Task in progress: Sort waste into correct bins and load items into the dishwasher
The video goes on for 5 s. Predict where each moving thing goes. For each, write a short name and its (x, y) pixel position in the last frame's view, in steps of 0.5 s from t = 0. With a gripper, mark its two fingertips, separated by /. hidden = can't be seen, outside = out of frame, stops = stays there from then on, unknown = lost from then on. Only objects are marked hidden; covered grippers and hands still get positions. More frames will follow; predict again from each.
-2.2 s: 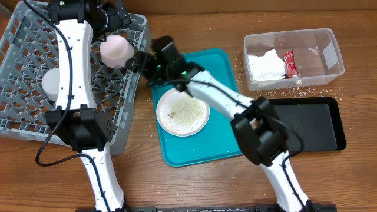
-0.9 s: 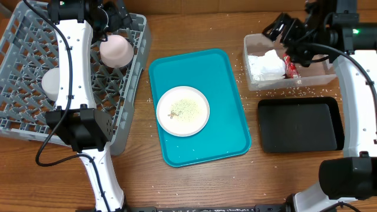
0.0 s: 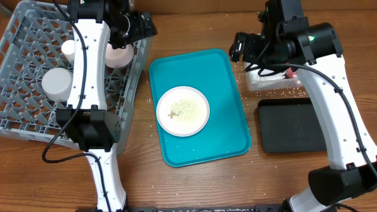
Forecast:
pale pink plate: (183, 111) (183, 111) (183, 111) (184, 111) (187, 112) (190, 109) (193, 103) (196, 97) (200, 89) (216, 78) (246, 74)
rice with food scraps: (186, 111) (186, 111) (186, 111) (187, 111) (190, 110) (194, 108) (196, 102) (198, 96) (203, 90) (217, 83) (243, 80)
robot's left gripper: (129, 41)/(154, 32) (81, 49)/(105, 31) (76, 55)/(101, 37) stops
robot's right gripper: (229, 55)/(259, 62) (183, 103)/(198, 97) (167, 130)/(178, 121) (168, 134)/(177, 127) (171, 132)/(173, 130) (169, 124)/(169, 124) (170, 114)/(170, 114) (174, 105)/(174, 105) (180, 100)/(180, 100) (183, 85)/(183, 85) (218, 71)/(218, 71)

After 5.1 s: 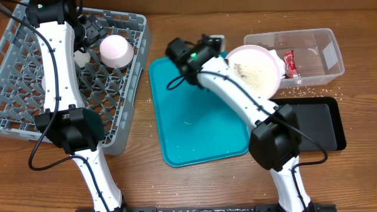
pale pink plate: (252, 74) (287, 78) (305, 89) (305, 89) (314, 92) (314, 92) (312, 95) (310, 97) (307, 99) (303, 100) (305, 102)
rice with food scraps: (249, 79) (274, 94) (301, 104) (298, 105) (307, 108) (308, 111) (307, 114) (306, 117) (305, 121) (303, 125) (303, 130)
robot's right gripper: (225, 70)/(225, 70) (269, 59)/(269, 59) (302, 60)/(302, 60) (302, 60)/(302, 60) (317, 63)/(317, 63) (315, 64)/(315, 64) (308, 69)/(308, 69) (316, 70)/(316, 70) (312, 71)/(312, 71) stops

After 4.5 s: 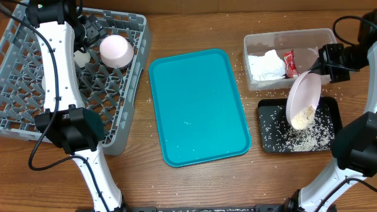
pale pink plate: (303, 100) (305, 102) (303, 101) (305, 99) (308, 98) (309, 97) (311, 95) (287, 79) (253, 47) (173, 18) (136, 29)
robot's right gripper: (309, 72)/(309, 72) (312, 73)/(312, 73) (310, 72)/(310, 72) (314, 72)/(314, 72) (318, 69)/(318, 69) (317, 68)/(317, 68) (321, 67)/(321, 67) (299, 52)/(299, 52) (261, 23)/(261, 23) outside (140, 15)/(140, 15)

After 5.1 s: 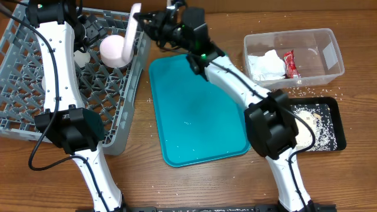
pale pink plate: (131, 34) (125, 50) stops
robot's right gripper: (135, 17)/(135, 17) (125, 20)/(135, 36) (162, 17)/(178, 35) (235, 28)/(260, 47) (272, 80)/(307, 96) (285, 105)/(324, 117) (305, 125)/(344, 134) (273, 115)/(305, 115) (274, 119)/(305, 118) (277, 119)/(309, 118) (280, 118)/(313, 118)

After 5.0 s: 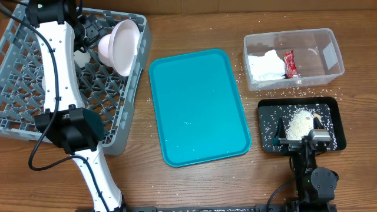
robot's left gripper: (75, 55)/(100, 37) (75, 55)/(100, 37) (75, 58)/(101, 40) (106, 46)/(136, 40) (119, 81)/(150, 91) (110, 102)/(143, 109) (106, 118)/(139, 122) (101, 123)/(134, 126) stops

